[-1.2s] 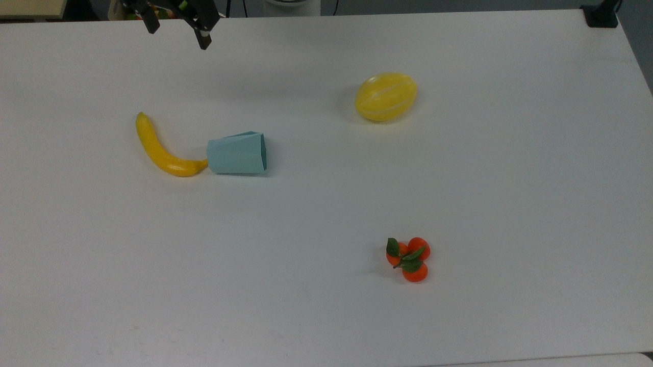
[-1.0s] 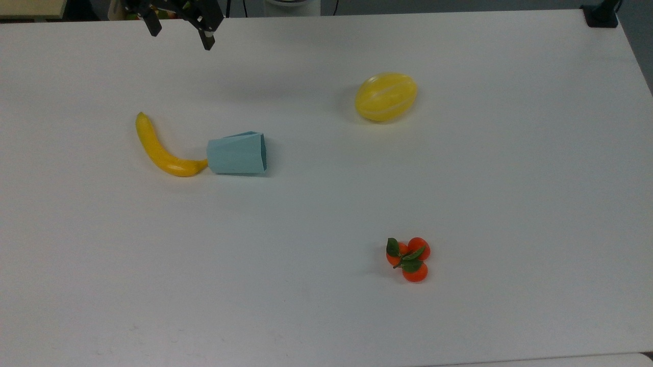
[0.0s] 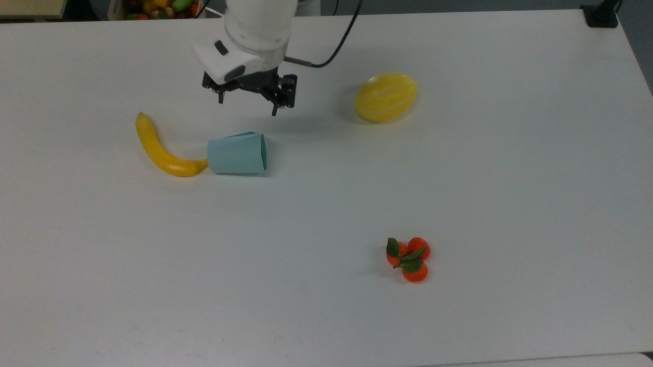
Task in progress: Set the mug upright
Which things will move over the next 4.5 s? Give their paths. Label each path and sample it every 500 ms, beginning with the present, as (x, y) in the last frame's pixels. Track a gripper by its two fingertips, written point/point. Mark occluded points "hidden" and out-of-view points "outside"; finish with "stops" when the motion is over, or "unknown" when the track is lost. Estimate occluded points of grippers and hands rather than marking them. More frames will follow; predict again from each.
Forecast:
light blue hexagonal mug: (238, 154) (238, 154) (238, 154) (238, 154) (240, 155) (255, 159) (272, 163) stops
gripper: (224, 100)/(271, 111) (230, 124)/(274, 135) (231, 134)/(271, 143) (232, 143)/(263, 150) (230, 148)/(238, 150) (238, 151)/(243, 153) (258, 157)/(262, 158) (243, 152)/(268, 158) (219, 134)/(266, 147) (184, 60)/(231, 72)

